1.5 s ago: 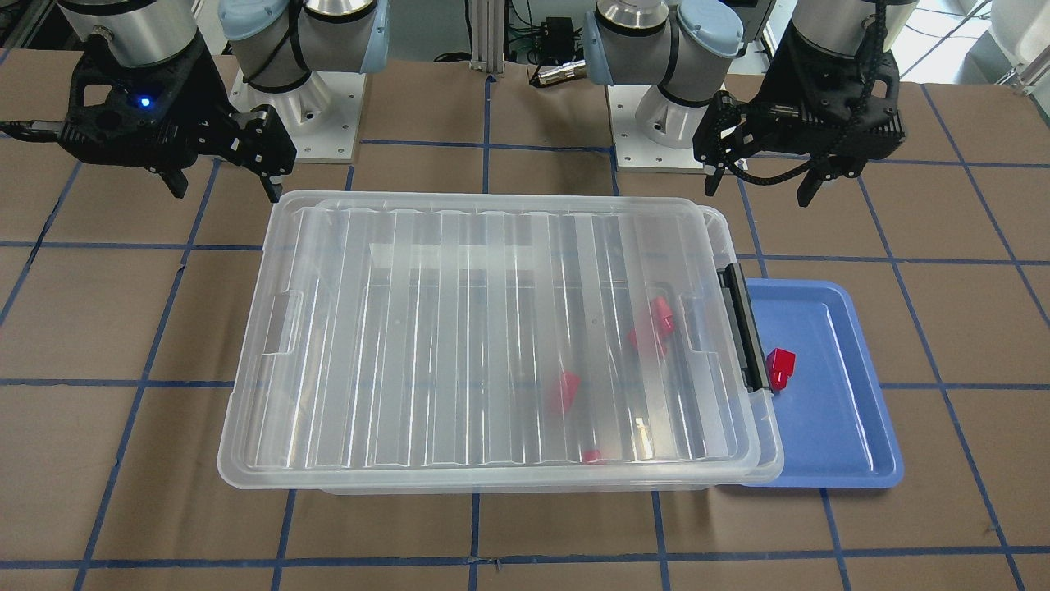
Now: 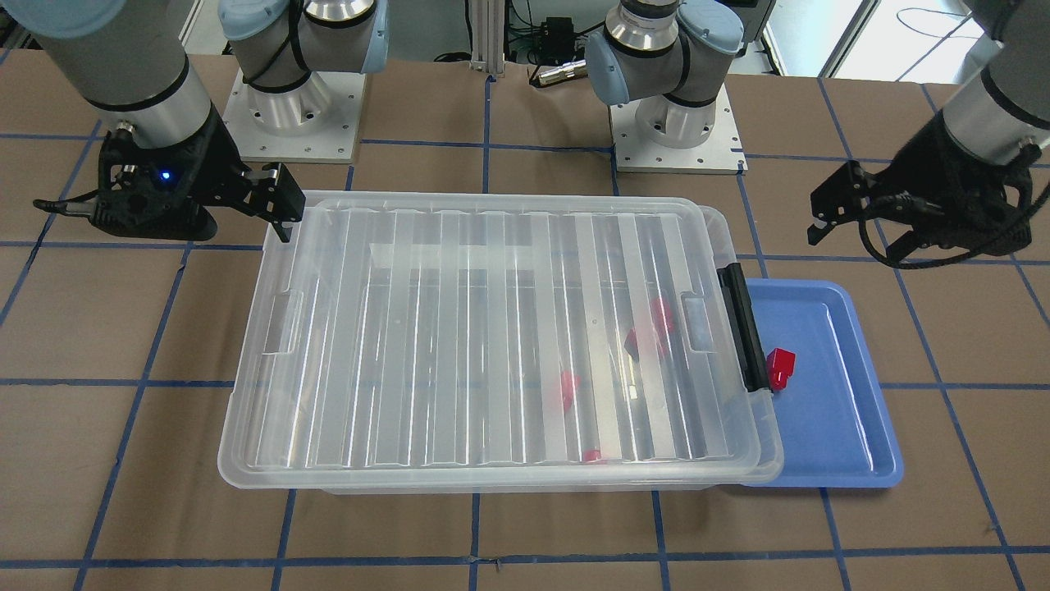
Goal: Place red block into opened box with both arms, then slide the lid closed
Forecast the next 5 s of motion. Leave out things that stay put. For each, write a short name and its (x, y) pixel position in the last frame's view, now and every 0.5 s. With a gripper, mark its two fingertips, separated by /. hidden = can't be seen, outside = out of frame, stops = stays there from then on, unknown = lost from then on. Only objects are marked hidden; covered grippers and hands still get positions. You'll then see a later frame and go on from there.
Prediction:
red block: (781, 368) (781, 368) (781, 368) (781, 368) (781, 368) (799, 367) (819, 366) (778, 335) (725, 311) (663, 316) (653, 332)
clear ribbed plastic lid: (489, 335) (489, 335) (489, 335) (489, 335) (489, 335) (456, 335) (418, 335) (386, 335) (358, 335) (346, 333) (343, 333)
robot's left gripper: (884, 259)/(812, 240) (898, 328)/(840, 308) (848, 351)/(794, 332) (828, 366)/(774, 347) (805, 365)/(758, 348) (789, 368)/(765, 360) (822, 365)/(800, 358) (831, 321)/(807, 314) (725, 299)/(700, 296) (668, 309)/(644, 308) (652, 336)/(630, 335)
robot's right gripper: (286, 240)/(204, 236) (287, 328)/(209, 325) (256, 348)/(179, 341) (255, 351)/(179, 344) (256, 353)/(181, 349) (223, 356)/(146, 351) (175, 358)/(98, 351) (139, 357)/(61, 353) (108, 354)/(28, 353) (99, 353)/(18, 353) (92, 350)/(11, 349)

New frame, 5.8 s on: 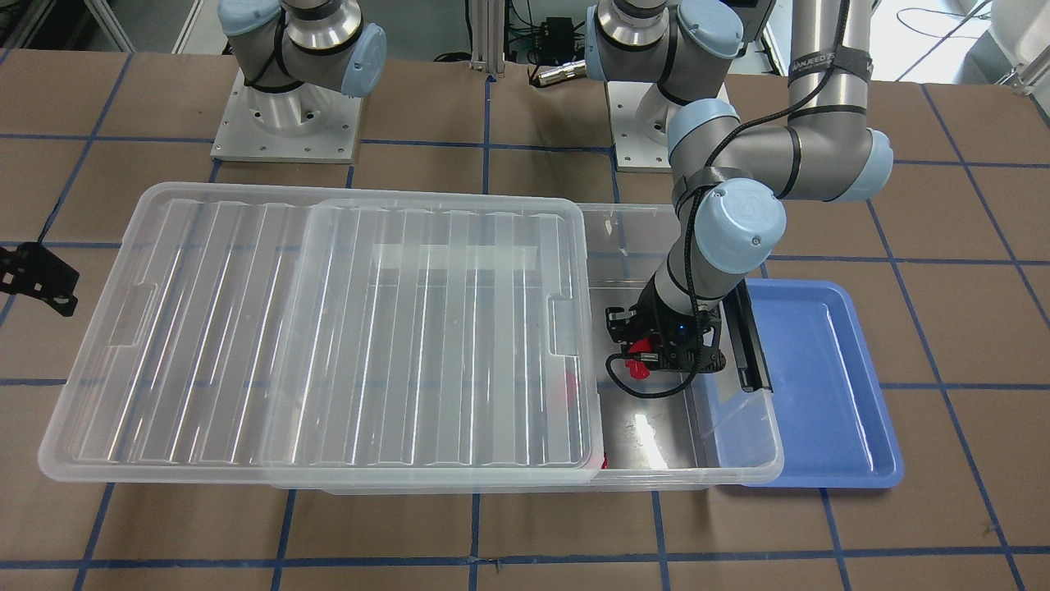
clear ribbed plastic lid: (340, 333) (340, 333) (340, 333) (340, 333) (340, 333) (340, 333) (340, 333) (344, 333) (350, 333) (377, 334) (414, 335)
robot's left gripper: (645, 348)/(623, 347) (644, 356)/(621, 355) (688, 353)/(626, 352) (716, 322)/(644, 320) (761, 234)/(680, 232) stops
robot's right gripper: (67, 308)/outside (68, 273)/outside (69, 273)/outside (70, 273)/outside (68, 290)/outside (60, 317)/outside (75, 323)/outside (85, 329)/(10, 323) (95, 333)/(22, 324) (120, 336)/(46, 328) (161, 341)/(89, 330)

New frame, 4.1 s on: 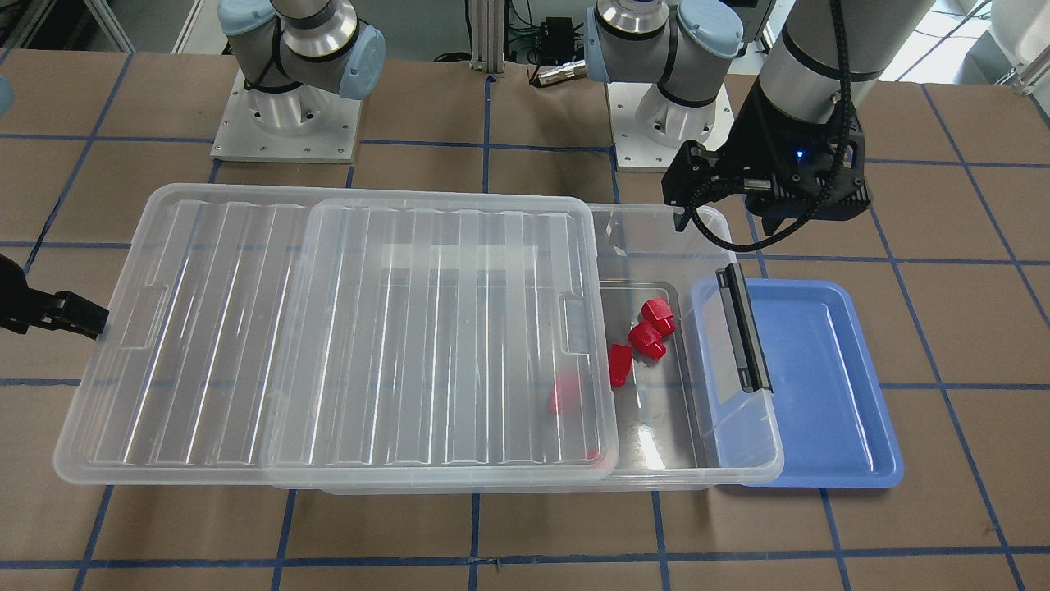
clear ribbed plastic lid: (351, 333) (388, 334) (424, 335) (451, 335) (476, 335) (481, 335) stops
robot's right gripper: (100, 333)/(27, 325) (129, 337)/(56, 328) (172, 343)/(101, 330) (208, 346)/(138, 330) (228, 345)/(158, 329) (234, 344)/(164, 329) (238, 343)/(167, 328) (218, 317)/(140, 303) (236, 245)/(158, 233) (267, 222)/(189, 207) (259, 217)/(179, 201)

